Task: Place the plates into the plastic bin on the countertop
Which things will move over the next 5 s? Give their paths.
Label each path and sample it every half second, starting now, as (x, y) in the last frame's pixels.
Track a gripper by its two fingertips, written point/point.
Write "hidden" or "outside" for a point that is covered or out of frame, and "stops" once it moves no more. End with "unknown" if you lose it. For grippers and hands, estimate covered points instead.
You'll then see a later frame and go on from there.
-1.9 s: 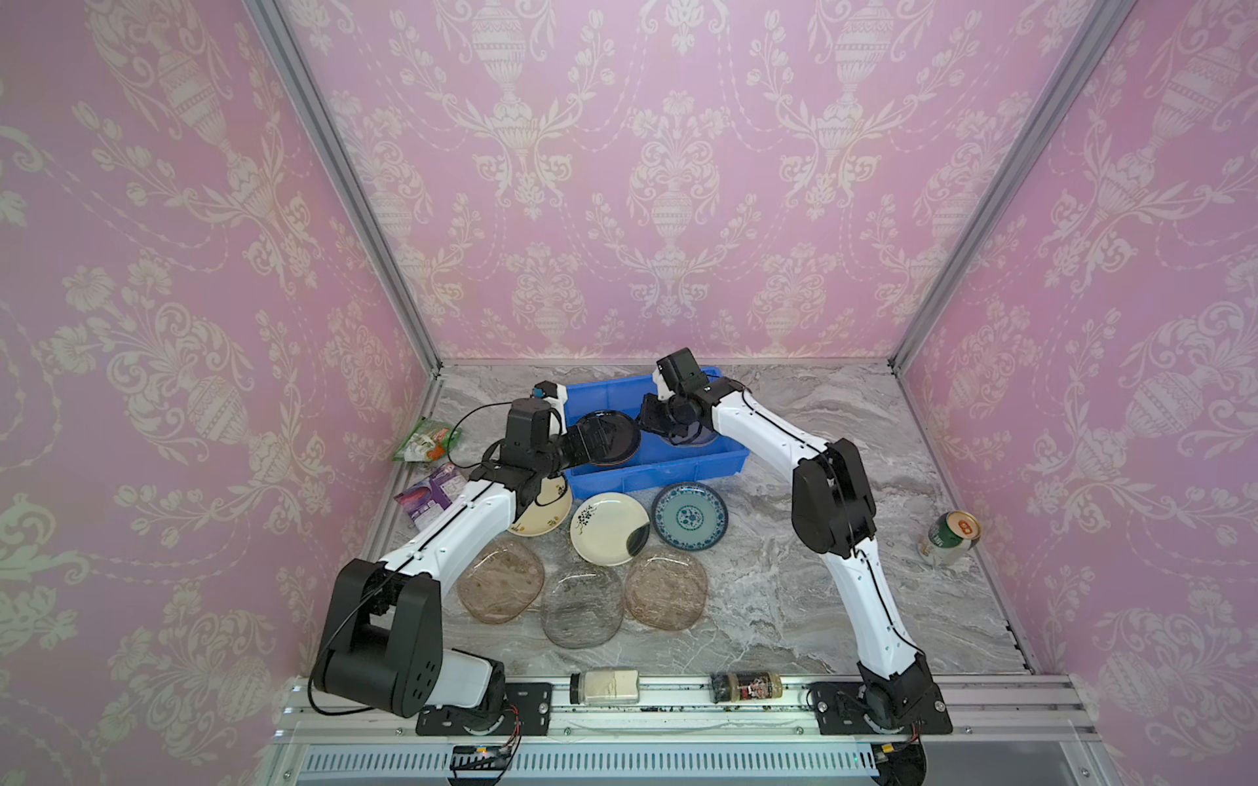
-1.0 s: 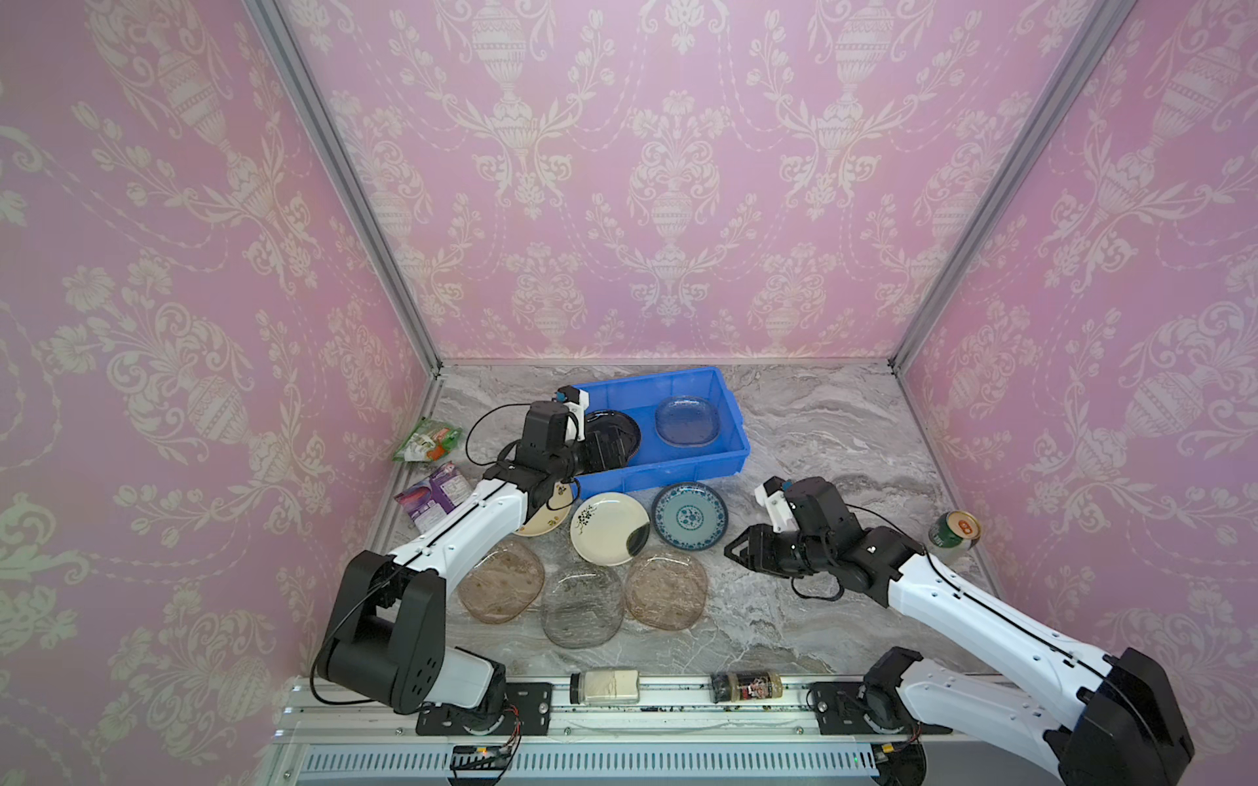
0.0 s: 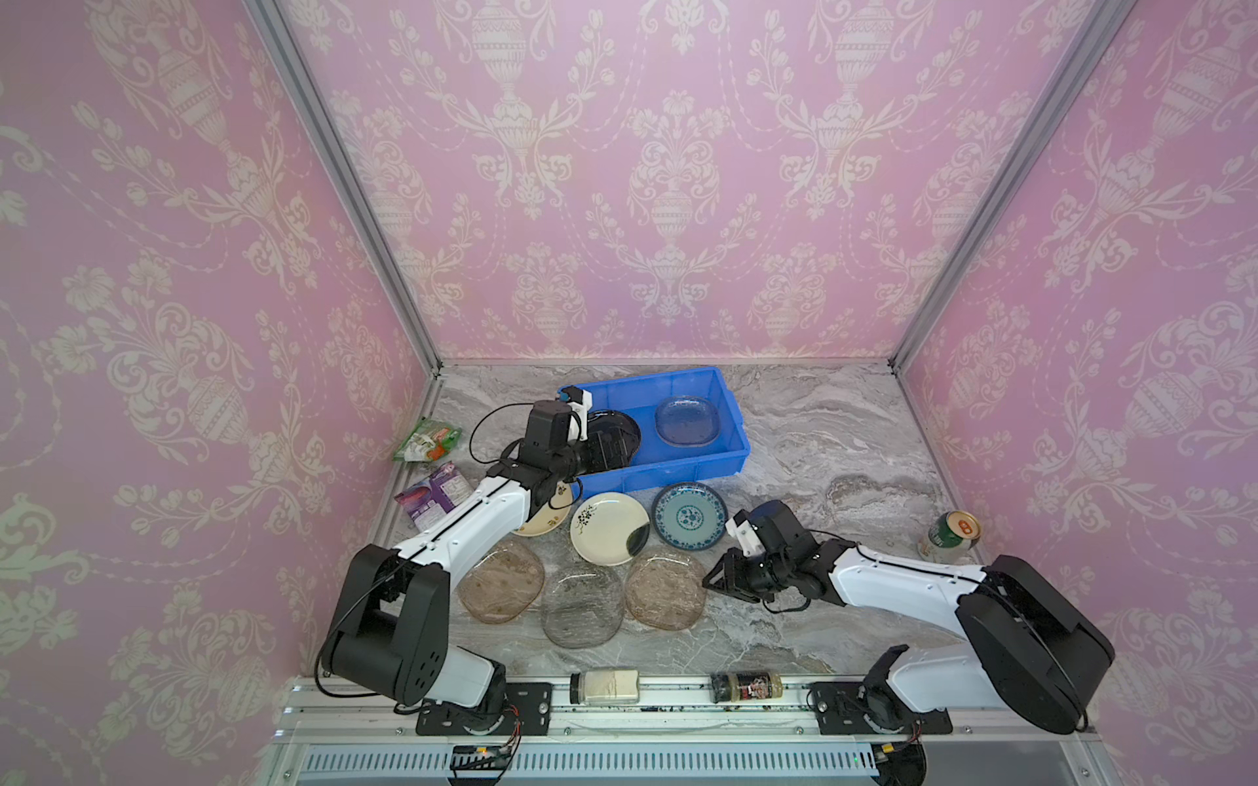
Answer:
brown glass plate: (666, 589) (664, 589) (677, 573) (695, 487) (692, 462) (682, 462) (681, 455) (684, 408) (688, 410) (687, 416) (686, 421)
robot's left gripper: (598, 448)/(637, 441) (594, 448)/(635, 441) (594, 452)/(634, 445) (602, 447)/(636, 445) (615, 452)/(645, 450) (631, 447)/(651, 446) (648, 446)/(649, 446) (648, 397)/(650, 397) (655, 405)/(657, 405) (657, 413)/(659, 413) (652, 399)/(669, 394)
robot's right gripper: (703, 584)/(713, 588) (693, 586)/(697, 588) (712, 590)/(712, 590) (733, 478)/(733, 479) (724, 461)/(724, 461) (718, 458)/(718, 459) (714, 458)/(715, 459) (754, 412)/(772, 427) (772, 417)/(785, 435) stops

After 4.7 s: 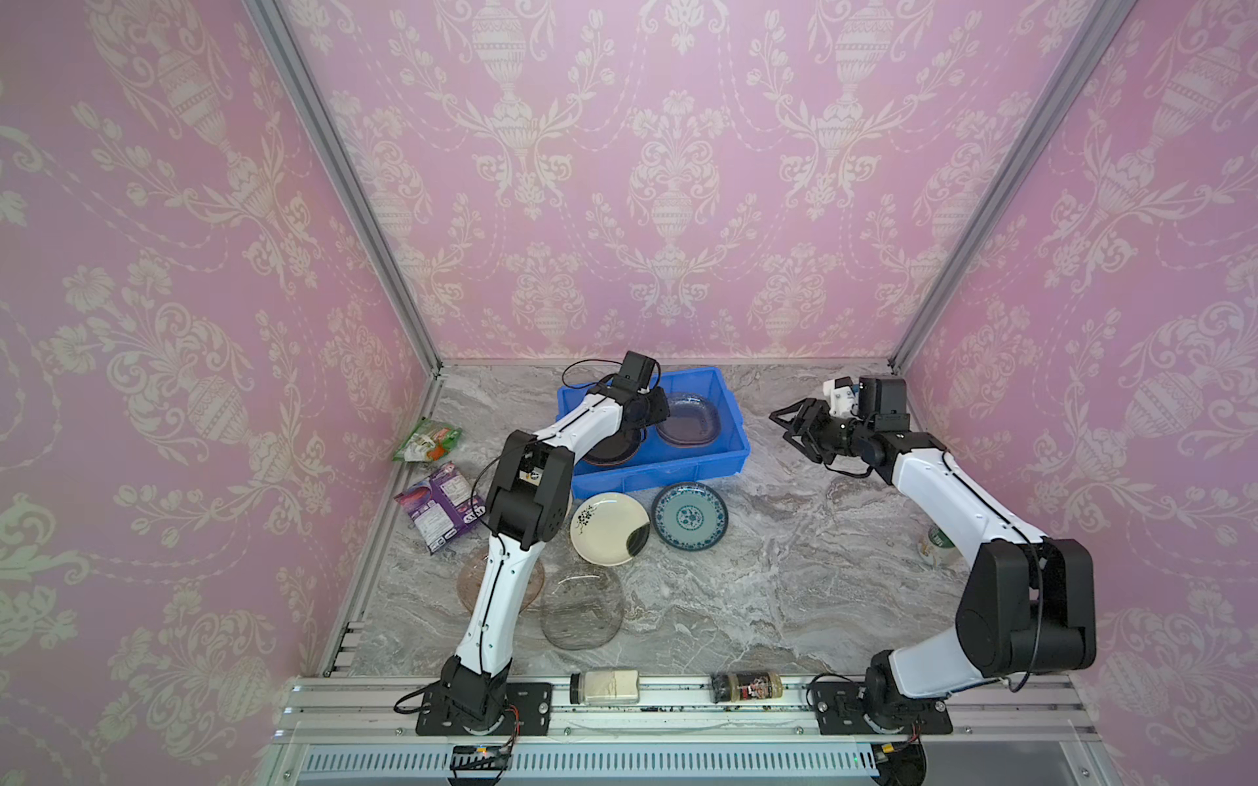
blue patterned plate: (690, 517) (690, 517) (690, 517) (690, 517) (690, 517) (690, 517) (691, 517) (703, 521) (716, 487) (694, 435) (644, 413)
robot's left gripper: (654, 413)/(664, 410) (648, 395)/(672, 389) (626, 395)/(670, 387) (613, 443)/(656, 437) (613, 463)/(655, 458) (615, 461)/(657, 456) (615, 464)/(657, 458) (615, 463)/(657, 458) (628, 454)/(665, 449) (613, 426)/(651, 420) (586, 430)/(621, 416)
robot's right gripper: (772, 415)/(784, 434) (764, 419)/(777, 436) (744, 478)/(758, 489) (738, 513)/(749, 521) (721, 522)/(731, 531) (717, 516)/(723, 522) (719, 520)/(721, 522) (725, 527)/(726, 528) (760, 507)/(761, 507) (731, 429)/(733, 430) (673, 413)/(674, 414)

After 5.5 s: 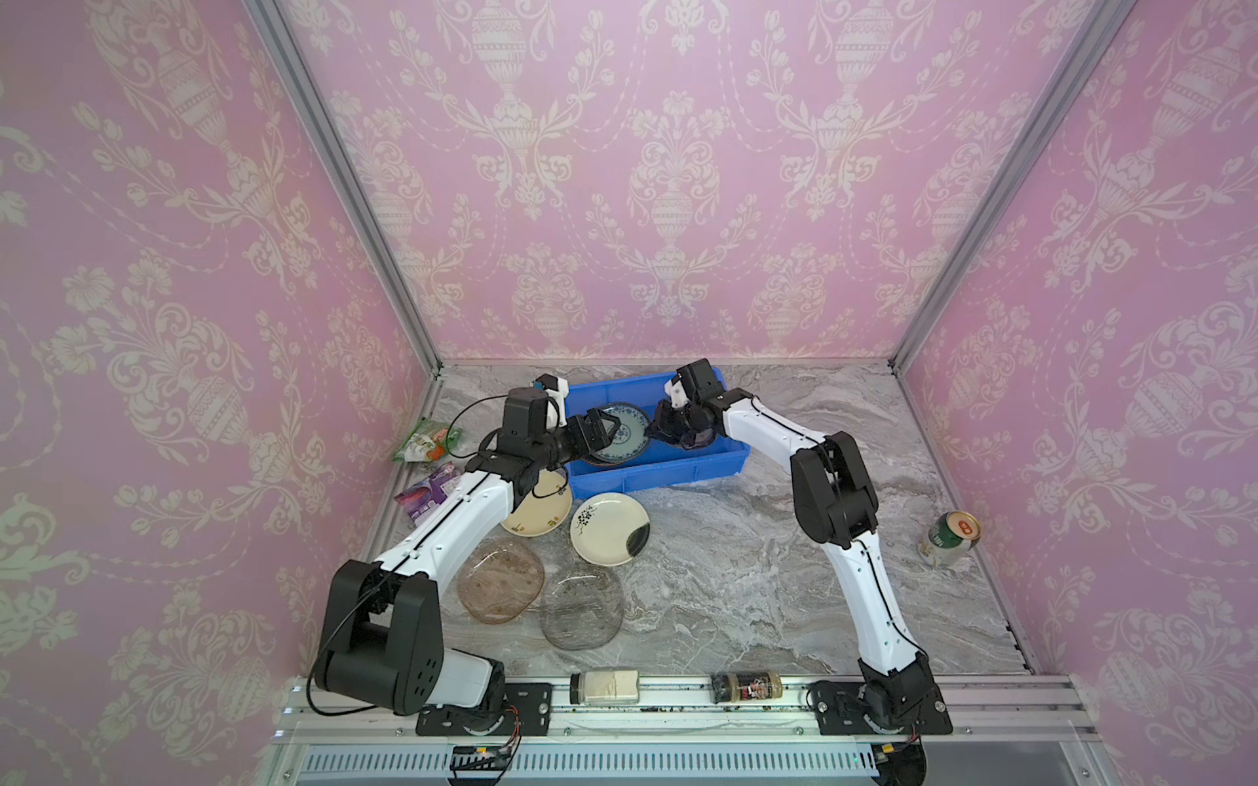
robot's left gripper: (584, 437)/(618, 422) (584, 441)/(618, 426) (583, 444)/(617, 429) (577, 442)/(613, 428) (576, 444)/(612, 429) (573, 452)/(610, 437) (562, 491)/(601, 476) (557, 500)/(597, 486) stops
robot's right gripper: (646, 431)/(647, 432) (630, 430)/(639, 434) (638, 424)/(650, 427) (636, 423)/(645, 426) (637, 437)/(645, 439) (640, 422)/(652, 424) (629, 583)/(646, 579) (624, 601)/(638, 599) (614, 605)/(626, 604) stops

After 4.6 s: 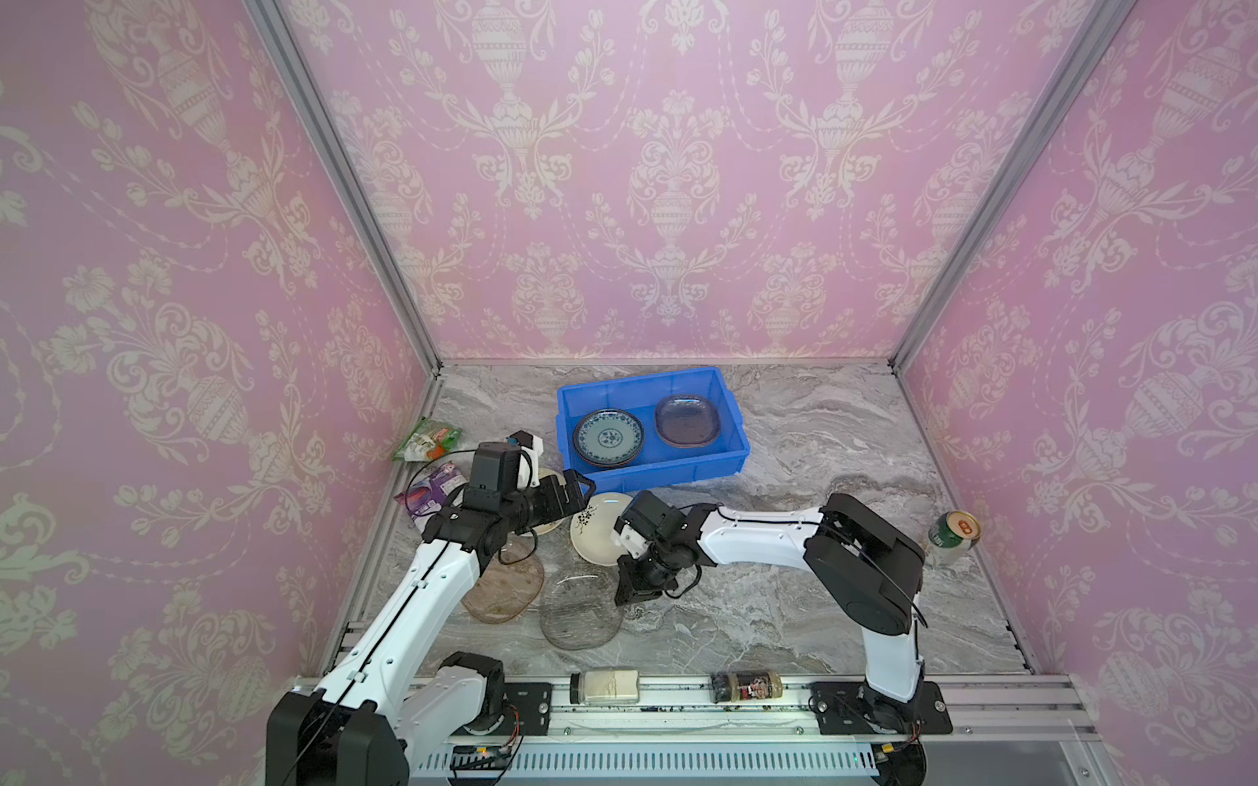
gray glass plate: (582, 607) (587, 613) (641, 499) (652, 458) (653, 450) (664, 437) (672, 414) (677, 415) (682, 418) stops
robot's left gripper: (554, 502)/(594, 487) (554, 501)/(594, 486) (556, 477)/(595, 463) (584, 452)/(611, 440) (616, 439)/(622, 437) (626, 432)/(628, 431) (633, 406)/(634, 406) (648, 400)/(649, 400) (657, 405)/(659, 405) (653, 402)/(667, 398) (622, 402)/(665, 394)
robot's right gripper: (617, 602)/(620, 602) (622, 598)/(622, 598) (677, 499)/(677, 499) (692, 460)/(693, 460) (690, 454)/(691, 454) (696, 442)/(704, 446) (741, 420)/(750, 427) (760, 421)/(768, 428) (764, 428)/(772, 435) (765, 425)/(773, 432) (744, 436)/(752, 441)

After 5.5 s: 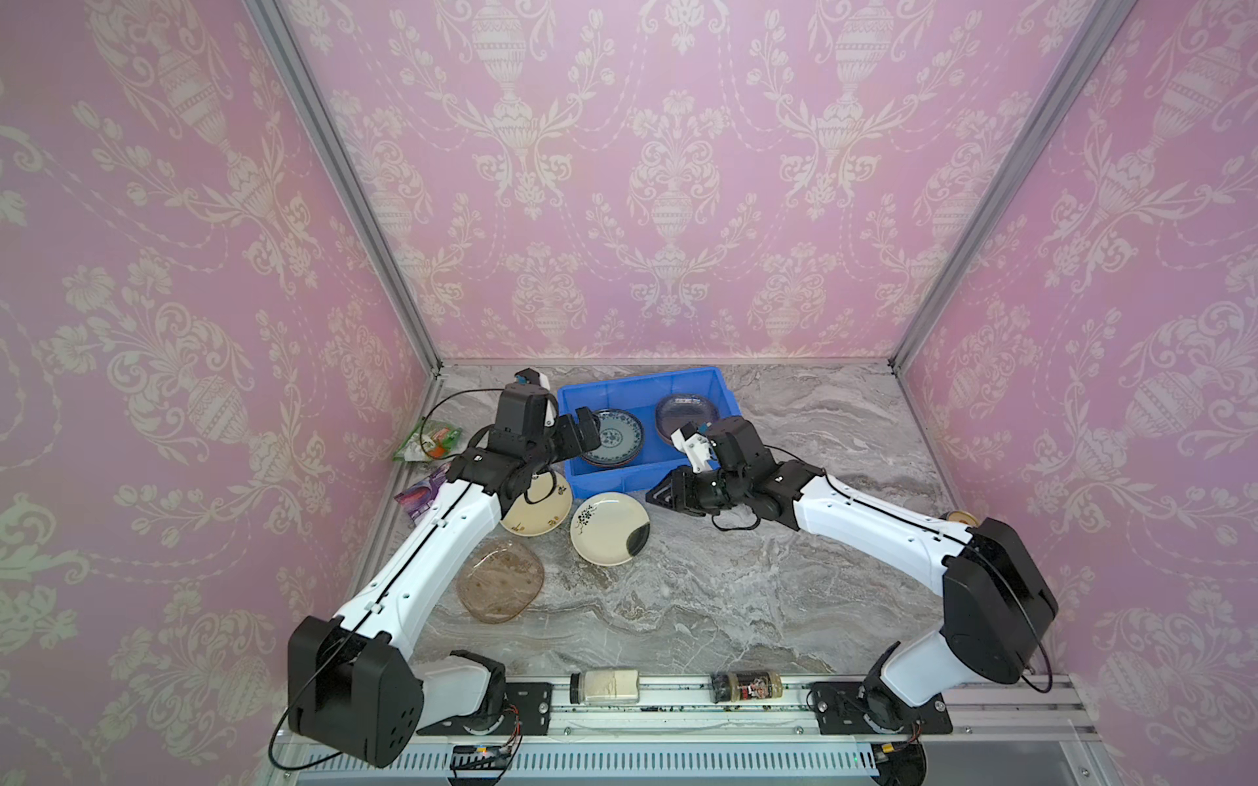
brown glass plate: (499, 582) (499, 582) (499, 582) (499, 582) (499, 582) (501, 577) (509, 578) (579, 526) (641, 491) (660, 460) (661, 451)
robot's left gripper: (552, 438)/(598, 423) (494, 491)/(535, 462) (488, 497)/(515, 460) (484, 498)/(510, 461) (485, 501)/(511, 463) (486, 503)/(512, 466) (484, 489)/(510, 453) (519, 439)/(551, 410) (576, 439)/(606, 421) (606, 454)/(628, 444) (617, 455)/(626, 452)
robot's right gripper: (647, 497)/(657, 499) (574, 539)/(585, 540) (541, 566)/(552, 567) (541, 574)/(553, 574) (539, 573)/(548, 574) (540, 571)/(541, 572) (547, 572)/(548, 572) (614, 528)/(615, 528) (678, 498)/(679, 498) (700, 469)/(700, 469) (695, 465)/(696, 466)

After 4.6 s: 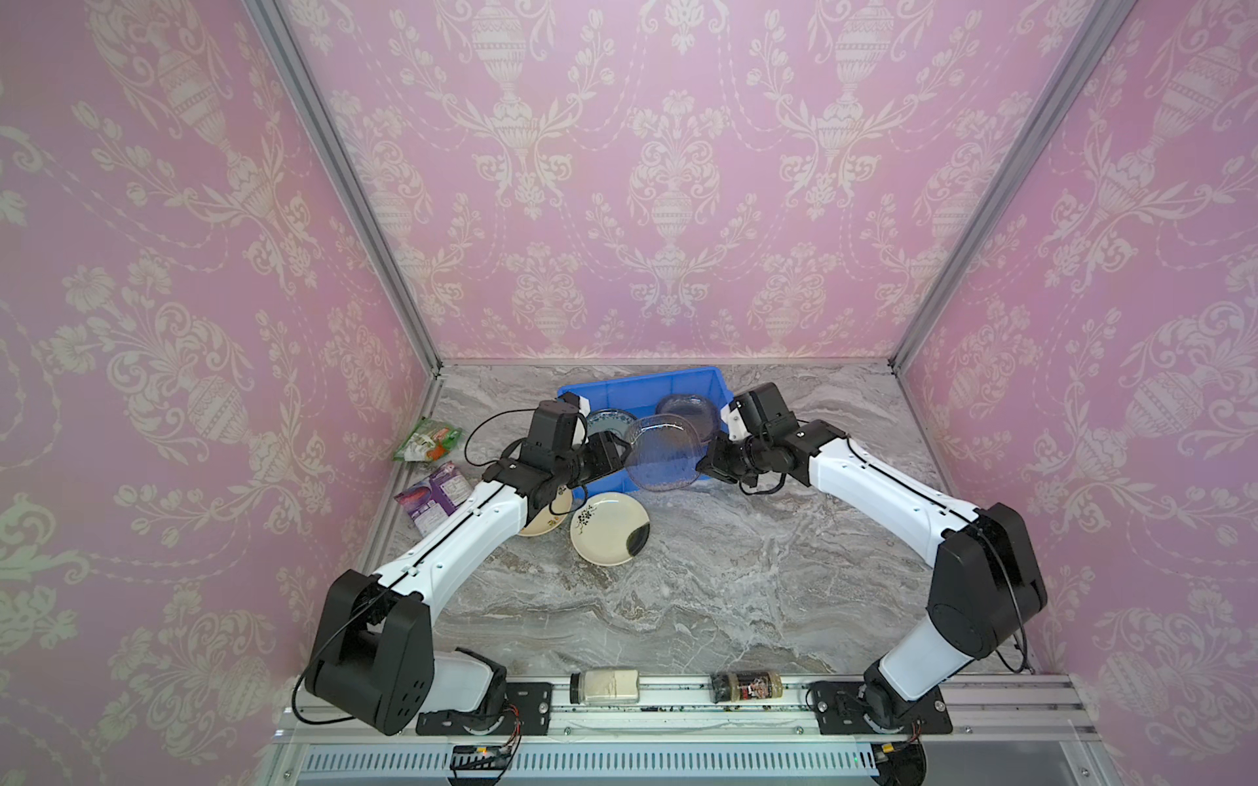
brown glass plate: (664, 452) (660, 450) (669, 424) (680, 404) (688, 406) (690, 415) stops
robot's left gripper: (609, 457)/(630, 448) (620, 453)/(625, 451) (628, 425)/(629, 425) (648, 392)/(649, 391) (657, 397)/(658, 396) (660, 404)/(661, 404) (653, 405)/(669, 402) (628, 379)/(673, 375) (600, 406)/(647, 399) (593, 454)/(639, 449) (596, 469)/(638, 462)
robot's right gripper: (698, 467)/(698, 467) (695, 464)/(695, 465) (700, 444)/(714, 453) (757, 411)/(770, 423) (757, 420)/(770, 432) (757, 423)/(769, 436) (756, 423)/(767, 435) (714, 452)/(726, 460) (685, 483)/(700, 489) (657, 517)/(669, 521) (649, 532)/(659, 537)

